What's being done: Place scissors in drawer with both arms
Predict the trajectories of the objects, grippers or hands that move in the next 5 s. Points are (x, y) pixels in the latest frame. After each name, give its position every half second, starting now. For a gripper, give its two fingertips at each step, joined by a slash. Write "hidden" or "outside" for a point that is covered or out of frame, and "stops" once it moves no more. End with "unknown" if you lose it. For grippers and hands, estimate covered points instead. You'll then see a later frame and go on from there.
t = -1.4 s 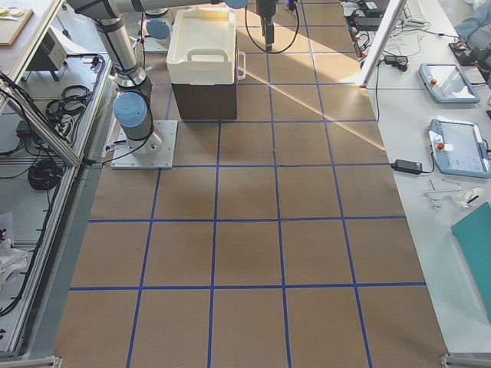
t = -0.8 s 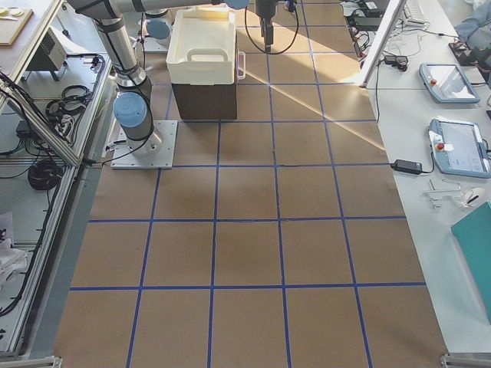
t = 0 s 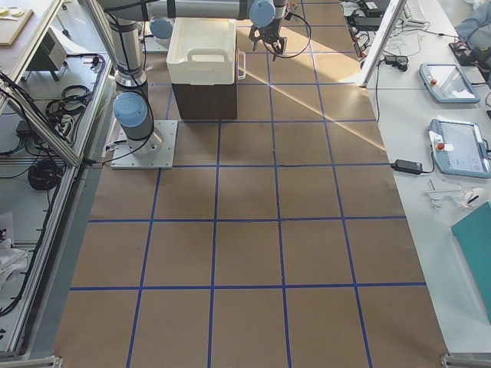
wooden drawer with white handle: (219, 68) (219, 68) (219, 68) (219, 68) (219, 68) (219, 68) (219, 68) (220, 68) (223, 68) (227, 68) (233, 69)
right gripper: (254, 51)/(274, 61) (251, 55)/(270, 63) (247, 59)/(266, 66) (244, 63)/(263, 68) (242, 65)/(261, 70) (240, 67)/(259, 72) (240, 68)/(259, 74) (243, 69)/(262, 73) (246, 68)/(265, 72) (250, 68)/(270, 71) (256, 69)/(276, 71)

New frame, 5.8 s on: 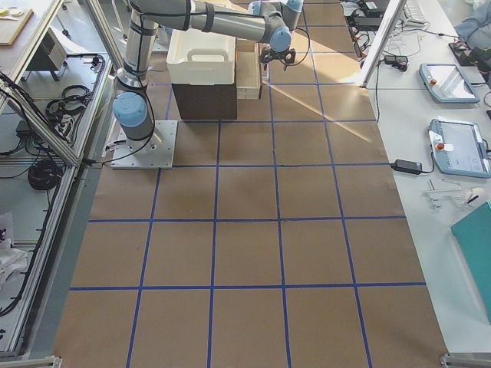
wooden drawer with white handle: (241, 69) (246, 70) (249, 70) (252, 70) (254, 70) stops
right gripper: (265, 69)/(285, 71) (270, 70)/(291, 71) (274, 70)/(294, 71) (276, 70)/(296, 71) (279, 70)/(299, 71) (280, 68)/(301, 69) (281, 64)/(303, 64) (279, 56)/(302, 61) (282, 55)/(297, 62) (287, 59)/(290, 64) (285, 59)/(287, 64)
left gripper: (292, 11)/(295, 11) (292, 11)/(295, 11) (292, 11)/(295, 11) (292, 11)/(295, 11) (292, 11)/(295, 11) (291, 12)/(294, 12) (290, 13)/(293, 13) (283, 22)/(286, 22) (275, 31)/(278, 31) (266, 41)/(269, 41) (263, 46)/(266, 46)

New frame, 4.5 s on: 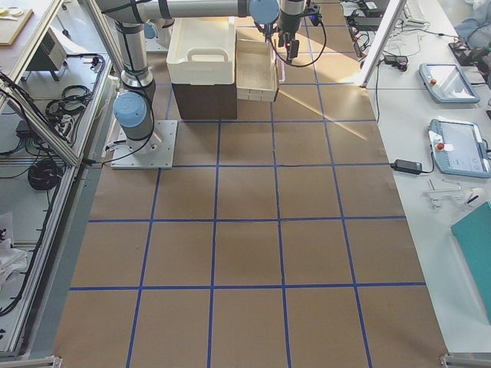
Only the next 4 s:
orange-handled scissors: (268, 45) (264, 51) (260, 55) (256, 58) (252, 61) stops
left gripper: (266, 41)/(269, 41) (263, 46)/(266, 46) (259, 49)/(264, 49) (254, 49)/(265, 49) (249, 48)/(266, 48) (249, 40)/(266, 40) outside outside outside

